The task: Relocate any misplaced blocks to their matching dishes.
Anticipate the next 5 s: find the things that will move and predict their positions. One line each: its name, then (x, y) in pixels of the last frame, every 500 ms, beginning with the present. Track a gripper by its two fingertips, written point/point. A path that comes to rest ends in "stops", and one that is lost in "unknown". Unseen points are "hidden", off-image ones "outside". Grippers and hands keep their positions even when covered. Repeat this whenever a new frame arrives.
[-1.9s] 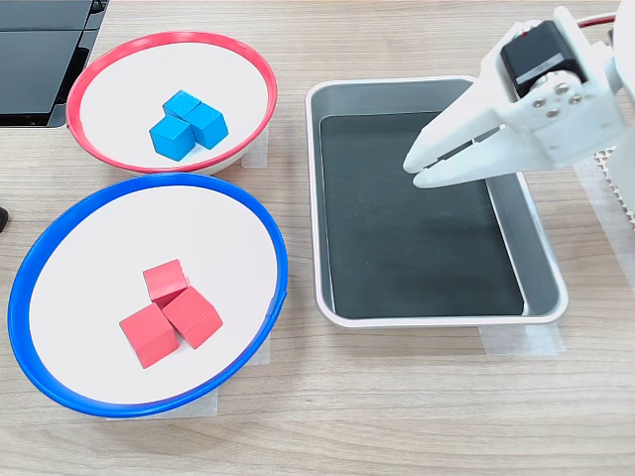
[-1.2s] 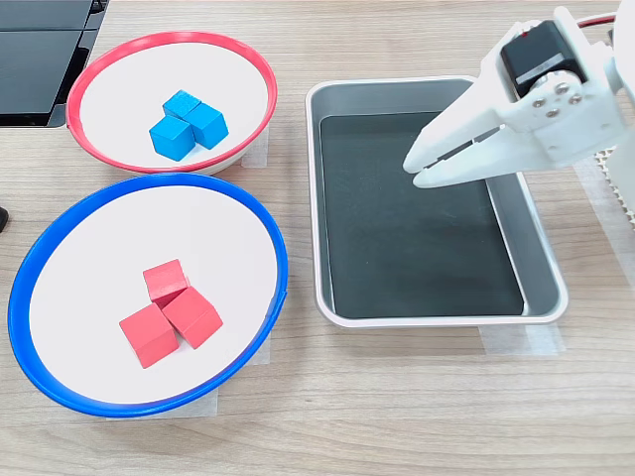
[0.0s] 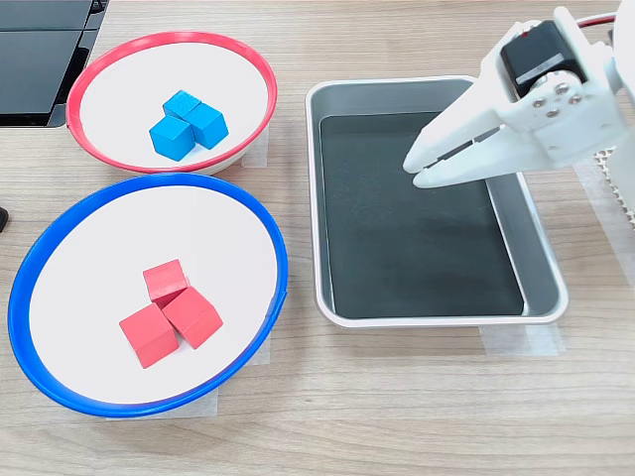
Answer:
gripper: (417, 126)/(417, 126) (417, 126)/(417, 126) (417, 126)/(417, 126) (417, 126)/(417, 126) (408, 71)/(408, 71) outside (157, 40)/(165, 45) (183, 99)/(203, 111) (170, 110)/(191, 123) (182, 123)/(205, 137) (183, 136)/(207, 150)

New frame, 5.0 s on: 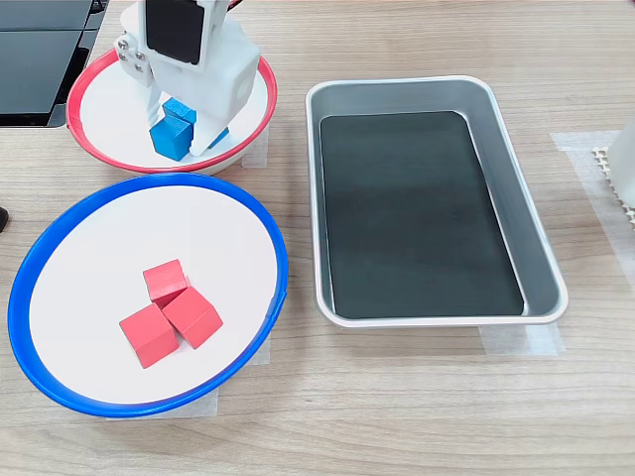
blue cube: (172, 138) (169, 136) (162, 136) (116, 144) (70, 151) (100, 228) (130, 304) (130, 304) (130, 304) (130, 304) (127, 298)
gripper: (183, 136)/(207, 150) (180, 138)/(204, 152) (184, 138)/(185, 139) (151, 104)/(152, 104) (70, 143)/(72, 143) (101, 258)/(106, 258) (118, 267)/(156, 261) (165, 244)/(203, 234) (184, 290)/(229, 268) (206, 297)/(247, 271) (220, 312)/(254, 288)

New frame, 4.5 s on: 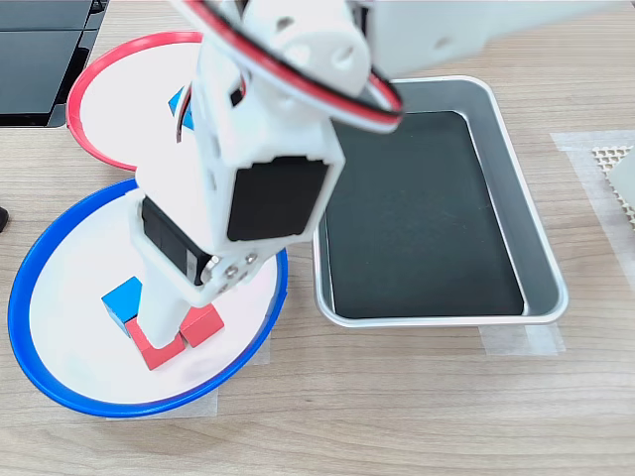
blue cube: (130, 304) (127, 298) (123, 292) stops
red cube: (195, 315) (201, 312) (208, 310) (210, 305) (176, 206) (163, 129) (165, 117) (156, 123) (158, 127) stops
red cube: (155, 336) (150, 330) (145, 323) stops
gripper: (206, 297)/(247, 271) (220, 312)/(254, 288) (206, 304)/(237, 284) (211, 309)/(212, 308) (178, 232)/(179, 232) (154, 116)/(156, 115) (168, 129)/(169, 128) (151, 124)/(159, 122) (153, 100)/(178, 93) (214, 91)/(234, 80) (218, 100)/(238, 87)

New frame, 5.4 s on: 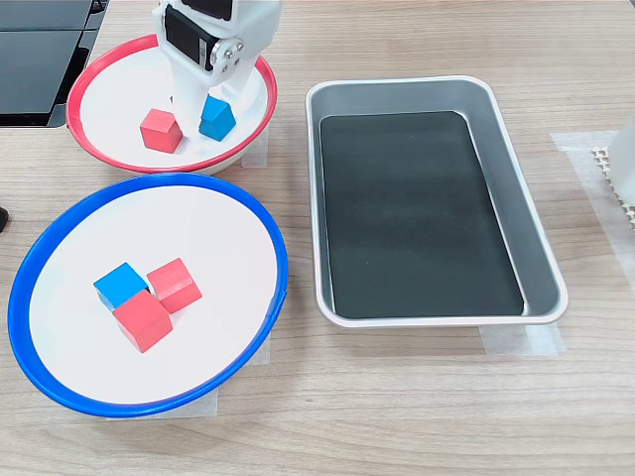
blue cube: (215, 118) (215, 120) (216, 118) (194, 116) (172, 173) (153, 216) (156, 241) (164, 258) (165, 260) hidden hidden
gripper: (213, 116)/(233, 103) (215, 125)/(226, 116) (215, 125)/(217, 124) (194, 107)/(195, 107) (161, 185)/(163, 184) (148, 211)/(150, 211) (150, 228)/(153, 226) (160, 230)/(192, 213) (164, 227)/(200, 207) (158, 289)/(195, 264) (179, 303)/(211, 279)

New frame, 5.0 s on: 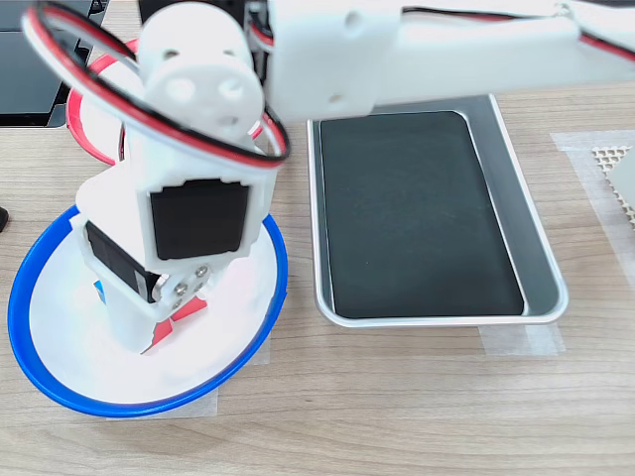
red cube: (142, 321) (144, 323) (146, 325) (158, 319) (167, 238) (173, 152) (175, 112) (184, 122) (192, 135) (194, 141) (192, 142)
red cube: (180, 293) (179, 289) hidden hidden hidden (178, 271) stops
gripper: (179, 303)/(211, 279) (178, 317)/(209, 293) (161, 307)/(189, 286) (162, 302)/(172, 295) (160, 294)/(161, 293) (171, 143)/(172, 142) (174, 106)/(174, 106) (182, 125)/(183, 124) (195, 141)/(195, 140) (192, 148)/(201, 139) (181, 103)/(197, 88)

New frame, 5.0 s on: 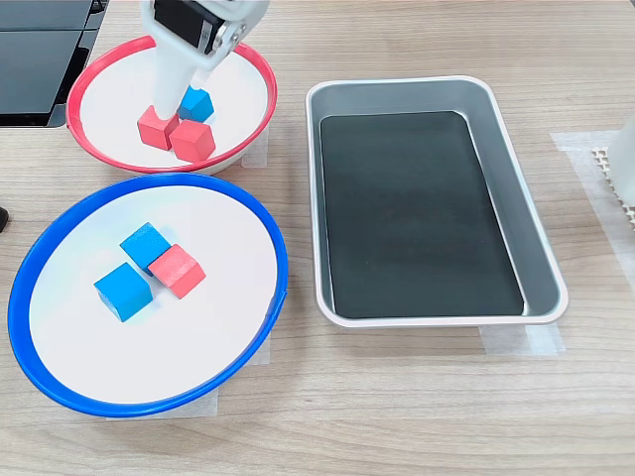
blue cube: (192, 105) (192, 105) (192, 103) (192, 105) (195, 103) (196, 100) (197, 98) (182, 145) (162, 204) (142, 264) (149, 336)
gripper: (181, 103)/(197, 88) (204, 73)/(218, 58) (212, 103)/(223, 89) (204, 109)/(215, 96) (202, 103)/(213, 90) (201, 104)/(211, 93) (197, 102)/(206, 92) (194, 109)/(195, 109) (170, 102)/(171, 102) (133, 251)/(135, 250) (144, 332)/(145, 331)

